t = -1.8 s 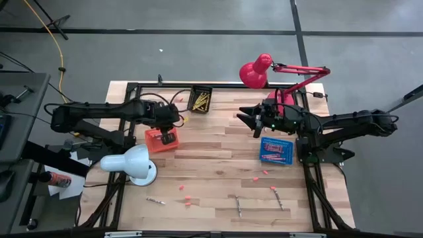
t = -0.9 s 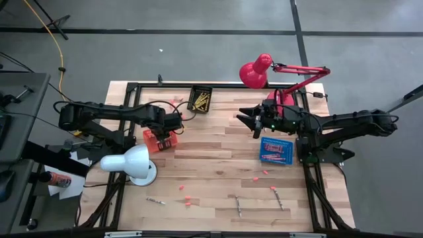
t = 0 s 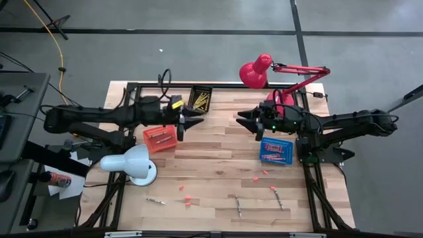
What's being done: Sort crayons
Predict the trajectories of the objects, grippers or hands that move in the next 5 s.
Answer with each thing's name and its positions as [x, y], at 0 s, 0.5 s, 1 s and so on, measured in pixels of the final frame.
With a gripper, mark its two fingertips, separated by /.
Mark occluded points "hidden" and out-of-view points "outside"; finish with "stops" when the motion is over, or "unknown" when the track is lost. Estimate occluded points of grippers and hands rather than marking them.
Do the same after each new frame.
robot's right gripper: [236, 119]/[238, 113] [235, 120]/[236, 114] [234, 121]/[235, 114] [234, 124]/[235, 115] [232, 131]/[233, 123] [258, 184]/[264, 179] [273, 199]/[281, 197] [273, 197]/[279, 195] [277, 196]/[277, 196] [261, 174]/[261, 174] [219, 131]/[219, 131]

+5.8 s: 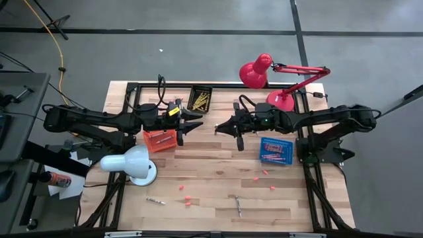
silver crayon: [216, 130] [216, 130] [207, 133] [194, 136] [173, 135] [168, 134] [165, 140] [162, 138] stops
robot's left gripper: [203, 117]/[203, 122] [203, 117]/[203, 122] [203, 117]/[203, 122] [200, 108]/[201, 113] [200, 107]/[200, 112] [198, 107]/[197, 113] [198, 107]/[198, 113] [197, 107]/[197, 112] [197, 107]/[197, 112] [197, 106]/[198, 112] [201, 119]/[200, 124]
robot's right gripper: [216, 129]/[216, 128] [216, 129]/[216, 128] [215, 129]/[215, 129] [195, 135]/[195, 135] [170, 133]/[170, 133] [167, 134]/[167, 134] [167, 136]/[168, 131] [177, 137]/[176, 134] [223, 157]/[221, 152] [244, 167]/[244, 161] [226, 135]/[226, 128]

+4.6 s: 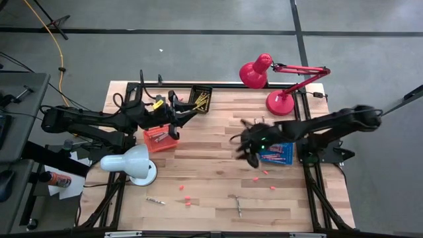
silver crayon: [256, 126] hidden hidden hidden [256, 126] [256, 126] [256, 126] [256, 126] hidden [215, 130] [215, 125]
robot's left gripper: [197, 105]/[198, 111] [201, 119]/[201, 125] stops
robot's right gripper: [237, 160]/[238, 153] [226, 134]/[226, 126] [225, 133]/[226, 125] [225, 133]/[226, 125] [234, 128]/[238, 123] [251, 122]/[258, 120] [252, 127]/[258, 125] [254, 129]/[255, 129] [232, 135]/[232, 135] [214, 125]/[214, 125] [214, 123]/[214, 123]

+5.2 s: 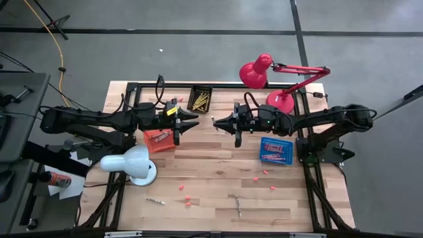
silver crayon: [215, 124] [215, 129] [191, 138] [170, 136] [165, 137] [164, 141] [163, 145] stops
robot's left gripper: [198, 117]/[199, 122] [199, 115]/[199, 120] [198, 109]/[199, 114] [195, 103]/[195, 108] [195, 104]/[195, 108] [194, 102]/[194, 107] [187, 98]/[185, 103] [195, 106]/[195, 112] [206, 119]/[206, 124] stops
robot's right gripper: [214, 123]/[214, 123] [214, 128]/[214, 128] [194, 139]/[194, 139] [166, 136]/[166, 136] [166, 134]/[166, 132] [169, 138]/[169, 133] [205, 147]/[203, 142] [230, 149]/[230, 144] [225, 124]/[226, 117] [225, 124]/[226, 117] [254, 121]/[260, 118]

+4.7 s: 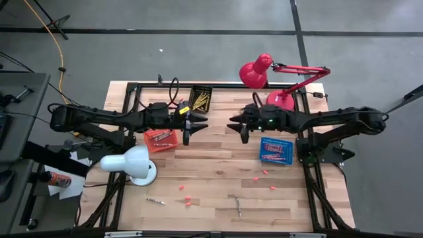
silver crayon: hidden [264, 124] [264, 124] [264, 124] [229, 126] [213, 121] [209, 126] [191, 132] [170, 133] [164, 136] [158, 141]
robot's left gripper: [208, 120]/[208, 125] [208, 120]/[208, 125] [208, 120]/[208, 125] [207, 119]/[208, 124] [192, 112]/[193, 117] [192, 111]/[193, 116] [192, 110]/[193, 115] [191, 104]/[192, 109] [190, 101]/[190, 105] stops
robot's right gripper: [227, 124]/[229, 119] [265, 125]/[271, 124] [262, 123]/[268, 123] [264, 126]/[265, 126] [229, 126]/[229, 126] [210, 120]/[210, 120] [210, 119]/[210, 119] [196, 139]/[196, 139] [168, 132]/[168, 132] [165, 136]/[165, 135] [165, 137]/[166, 132]

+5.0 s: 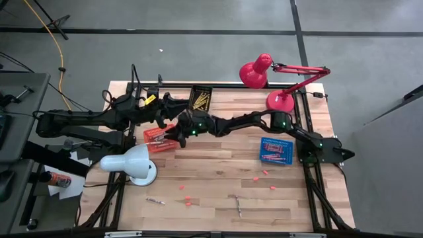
robot's left gripper: [190, 101]/[189, 104] [188, 99]/[187, 102] [188, 99]/[187, 102] [188, 99]/[188, 103] [189, 100]/[188, 104] [190, 103]/[190, 107] [191, 107]/[191, 112] [193, 116]/[192, 121] [183, 124]/[183, 129] [183, 119]/[184, 123] [191, 121]/[192, 126]
robot's right gripper: [165, 137]/[166, 132] [175, 125]/[176, 121] [194, 134]/[194, 130] [204, 135]/[204, 130] [205, 135]/[206, 130] [205, 135]/[206, 131] [204, 133]/[207, 129] [205, 132]/[207, 128] [217, 137]/[219, 132] [234, 152]/[233, 145] [235, 155]/[235, 149]

